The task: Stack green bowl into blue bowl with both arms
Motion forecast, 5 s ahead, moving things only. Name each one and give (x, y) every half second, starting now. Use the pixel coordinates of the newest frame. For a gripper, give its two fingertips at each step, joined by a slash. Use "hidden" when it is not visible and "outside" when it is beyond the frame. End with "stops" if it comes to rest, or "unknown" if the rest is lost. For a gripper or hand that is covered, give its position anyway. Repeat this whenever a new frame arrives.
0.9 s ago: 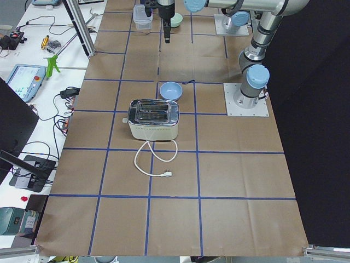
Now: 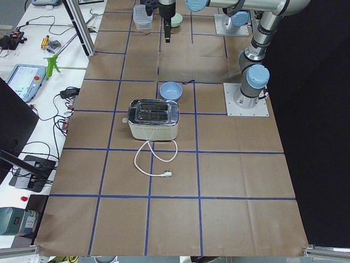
blue bowl: (171, 91) (171, 91) (171, 91) (171, 91) (170, 91) (169, 91) (163, 79) (156, 55) (161, 50) stops
robot's left gripper: (168, 43)/(168, 32) (169, 52)/(170, 41) (169, 73)/(170, 63) (169, 86)/(169, 76) (171, 88)/(171, 82) (170, 84)/(170, 84) (164, 70)/(164, 69) (160, 49)/(160, 48) (165, 45)/(165, 44) (166, 45)/(168, 44) (163, 43)/(167, 36)
robot's right gripper: outside outside outside outside (175, 6)/(175, 0) (177, 18)/(177, 12) (177, 19)/(177, 13) (175, 17)/(175, 16) (173, 10)/(173, 10) outside outside

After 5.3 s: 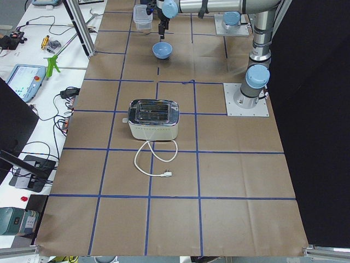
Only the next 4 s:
green bowl: hidden (160, 18) (160, 25) (159, 38) (160, 45) (161, 46) stops
robot's left gripper: (164, 39)/(168, 30) (171, 37)/(173, 27) (172, 43)/(173, 33) (169, 42)/(169, 31) (167, 38)/(168, 28) stops
robot's right gripper: outside (165, 5)/(165, 5) (164, 25)/(164, 24) (163, 37)/(163, 37) (165, 41)/(165, 41) (163, 41)/(165, 39) (157, 25)/(160, 19) (166, 0)/outside outside

